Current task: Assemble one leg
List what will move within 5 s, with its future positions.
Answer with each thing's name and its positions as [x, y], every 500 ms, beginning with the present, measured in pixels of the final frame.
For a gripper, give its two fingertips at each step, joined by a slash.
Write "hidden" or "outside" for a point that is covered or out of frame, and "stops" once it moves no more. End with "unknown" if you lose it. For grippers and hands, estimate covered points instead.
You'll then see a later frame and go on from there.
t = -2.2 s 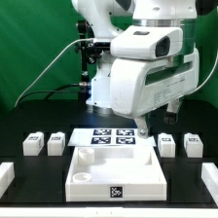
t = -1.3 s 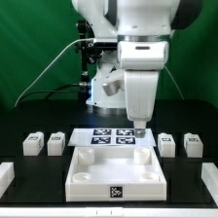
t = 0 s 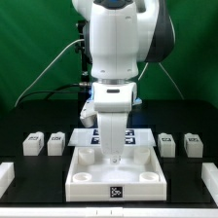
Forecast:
white square tabletop: [115, 174] [113, 177] [110, 177] [118, 179] [154, 186] [165, 187] stops
gripper: [114, 163]/[116, 148] [115, 157]/[115, 153] [114, 156]/[115, 154] [118, 156]/[118, 155] [153, 166]/[153, 164] [159, 167]/[159, 166] [160, 171]/[157, 162] [160, 175]/[156, 159] [159, 175]/[155, 159] [163, 157]/[173, 143] [175, 147]/[200, 138]

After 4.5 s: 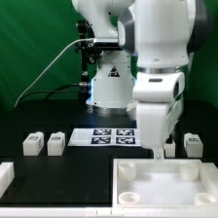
white table leg with tags: [193, 145] [193, 145] [193, 145] [193, 145] [193, 145] [193, 145] [195, 145] [197, 145] [198, 132] [200, 118] [202, 124]
gripper: [163, 157]/[173, 143] [175, 147]/[200, 138] [185, 144]/[216, 138] [186, 137]/[216, 135] [187, 139]/[216, 137] [185, 144]/[215, 143] [190, 146]/[209, 145] [193, 146]/[206, 145] [191, 141]/[205, 139] [192, 111]/[209, 109] [182, 119]/[201, 116]

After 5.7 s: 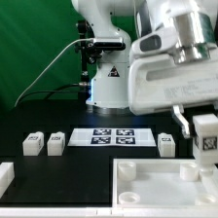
white table leg with tags: [207, 144] [207, 161] [208, 170] [216, 171] [214, 171] [211, 170] [208, 170] [208, 175] [208, 178] stops
gripper: [191, 132]/[211, 129] [195, 153]/[215, 150] [196, 161]/[216, 159] [205, 162]/outside [198, 161]/outside [194, 161]/[214, 159] [196, 160]/[216, 158] [196, 166]/[216, 163] [196, 170]/[216, 168] [184, 172]/outside [184, 172]/outside

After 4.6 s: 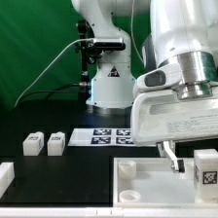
gripper: [184, 172]/outside [184, 172]/outside [180, 161]/outside [185, 169]/outside [195, 174]/outside [196, 175]/outside [195, 172]/[212, 178] [198, 170]/[208, 179] [188, 171]/outside [189, 177]/outside [197, 175]/outside

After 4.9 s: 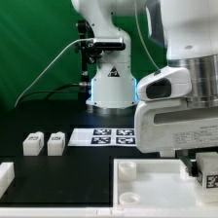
gripper: [196, 176]/outside [200, 172]/outside [209, 171]/[212, 181] [200, 172]/outside [184, 174]/outside [198, 172]/outside [205, 171]/[216, 180] [208, 171]/[216, 180] [192, 169]/outside [187, 175]/outside [198, 174]/outside

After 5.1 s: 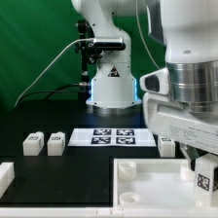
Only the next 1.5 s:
white square tabletop: [165, 187] [166, 181] [164, 182] [163, 187]
gripper: [199, 173]/outside [209, 170]/[210, 181] [208, 170]/[206, 181] [213, 155]/[212, 176]

